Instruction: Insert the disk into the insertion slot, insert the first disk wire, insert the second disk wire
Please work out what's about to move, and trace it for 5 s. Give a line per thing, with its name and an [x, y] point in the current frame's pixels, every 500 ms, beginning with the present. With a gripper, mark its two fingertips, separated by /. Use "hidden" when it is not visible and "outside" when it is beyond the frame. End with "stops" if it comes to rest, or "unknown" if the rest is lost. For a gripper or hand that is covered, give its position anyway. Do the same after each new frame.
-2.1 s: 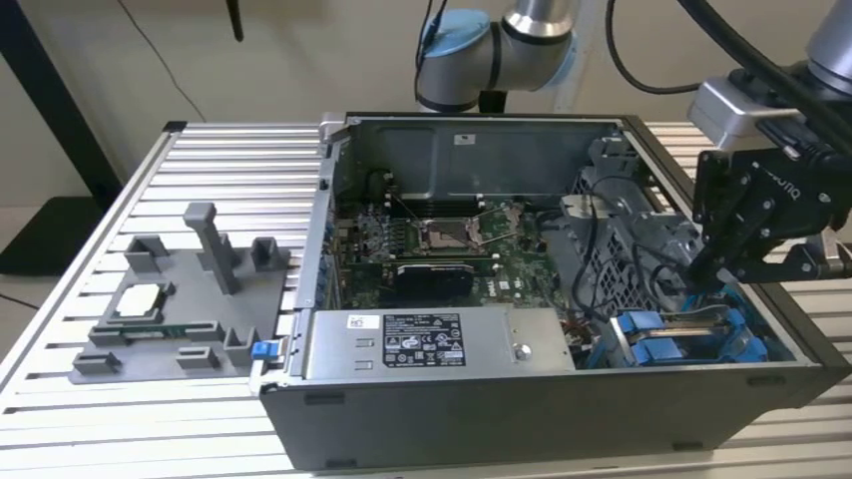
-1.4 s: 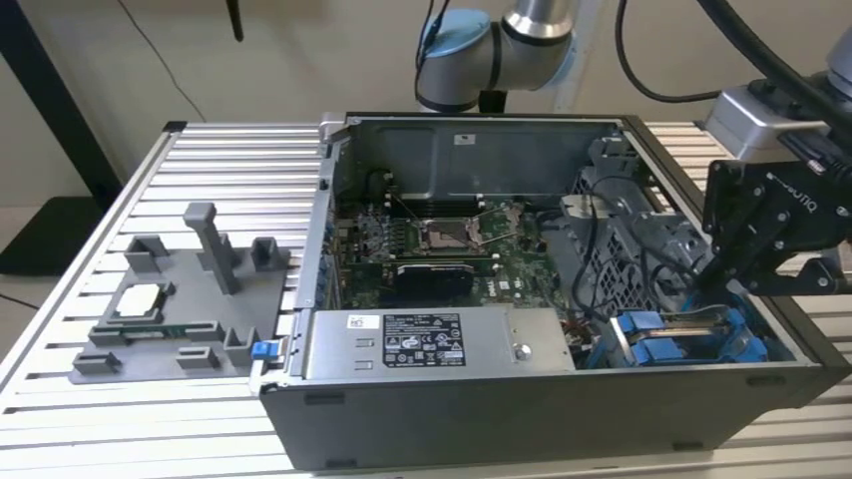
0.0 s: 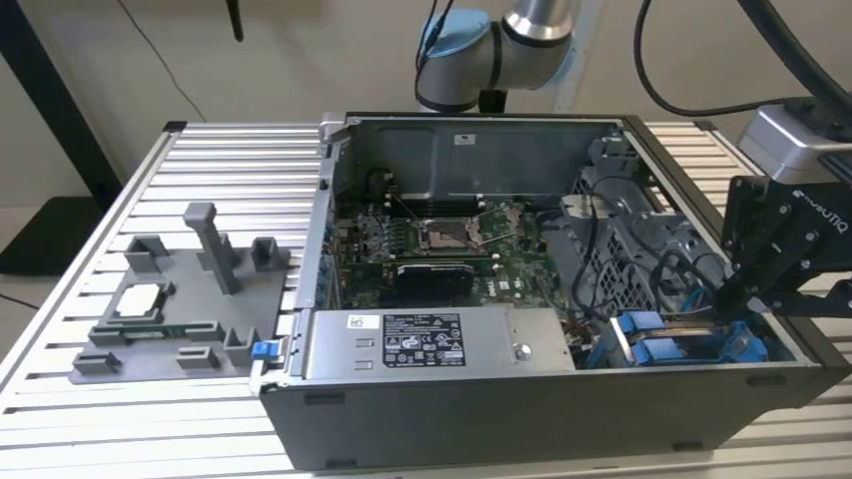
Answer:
gripper: [729, 311]/[729, 311] [732, 313]/[732, 313] [730, 310]/[730, 310] [726, 311]/[726, 311] [715, 306]/[715, 306] [712, 306]/[712, 306] [711, 307]/[711, 307] [711, 308]/[711, 308] [710, 309]/[710, 309] [707, 313]/[707, 313] [705, 314]/[705, 314]

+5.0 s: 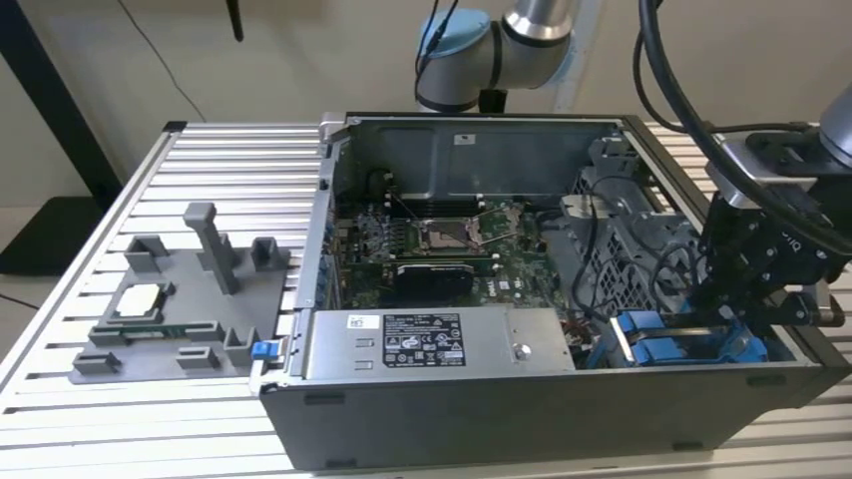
gripper: [705, 314]/[705, 314] [705, 314]/[705, 314] [692, 268]/[738, 351] [696, 262]/[743, 345] [703, 251]/[752, 335] [707, 241]/[757, 325] [711, 231]/[762, 314] [720, 228]/[773, 310] [730, 227]/[783, 309] stops

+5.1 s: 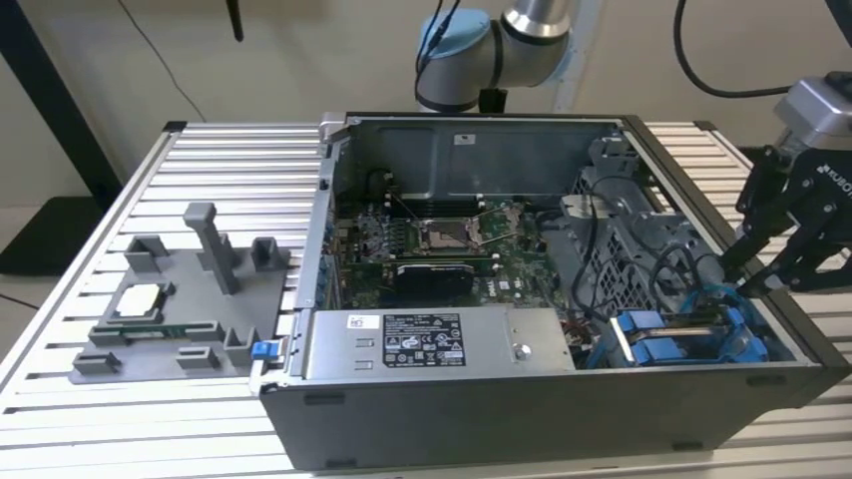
gripper: [726, 233]/[778, 314] [723, 233]/[773, 314] [721, 233]/[771, 314] [734, 279]/[734, 279] [734, 279]/[734, 279] [734, 279]/[734, 279] [734, 279]/[734, 279] [736, 276]/[736, 276] [730, 231]/[782, 313] [739, 233]/[791, 316] [737, 236]/[788, 319]

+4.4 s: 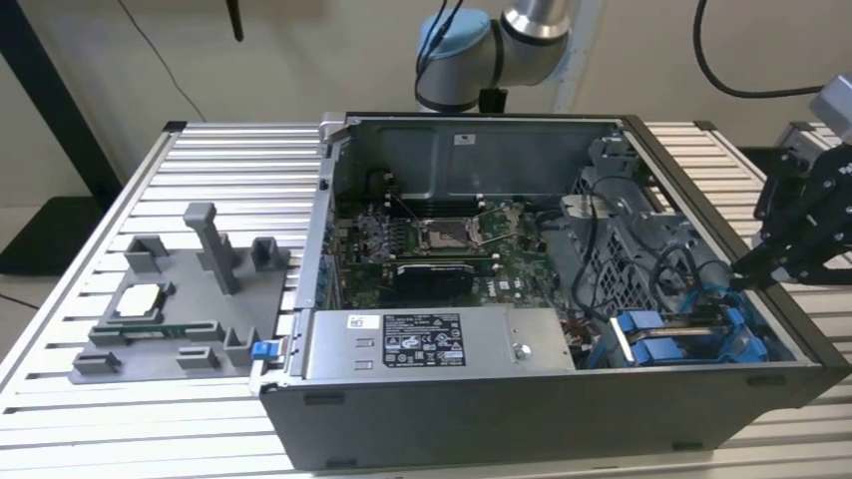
gripper: [738, 232]/[791, 315] [737, 236]/[789, 319] [734, 236]/[785, 319] [744, 282]/[744, 282] [744, 282]/[744, 282] [744, 280]/[744, 280] [738, 274]/[738, 274] [724, 269]/[724, 269] [709, 264]/[709, 264] [693, 264]/[693, 264] [681, 269]/[681, 269]

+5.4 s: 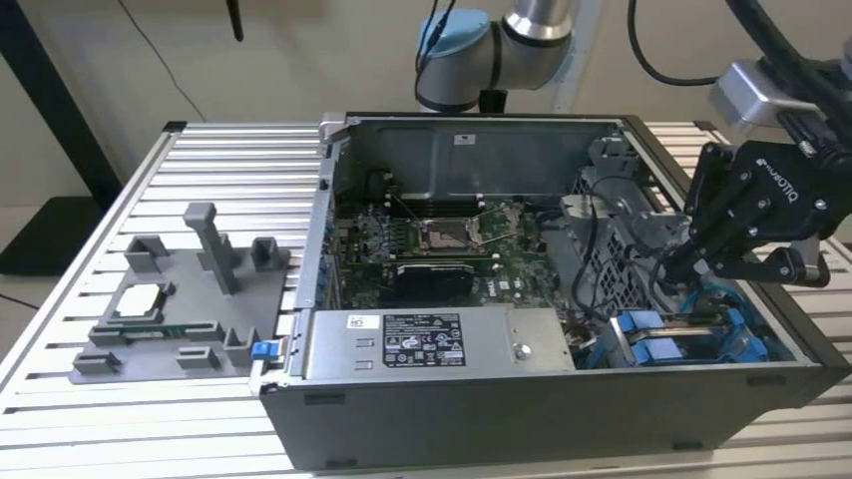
gripper: [677, 274]/[677, 274] [677, 276]/[677, 276] [679, 278]/[679, 278] [685, 281]/[685, 281] [691, 283]/[691, 283] [694, 287]/[694, 287] [693, 293]/[693, 293] [693, 296]/[693, 296] [692, 299]/[692, 299] stops

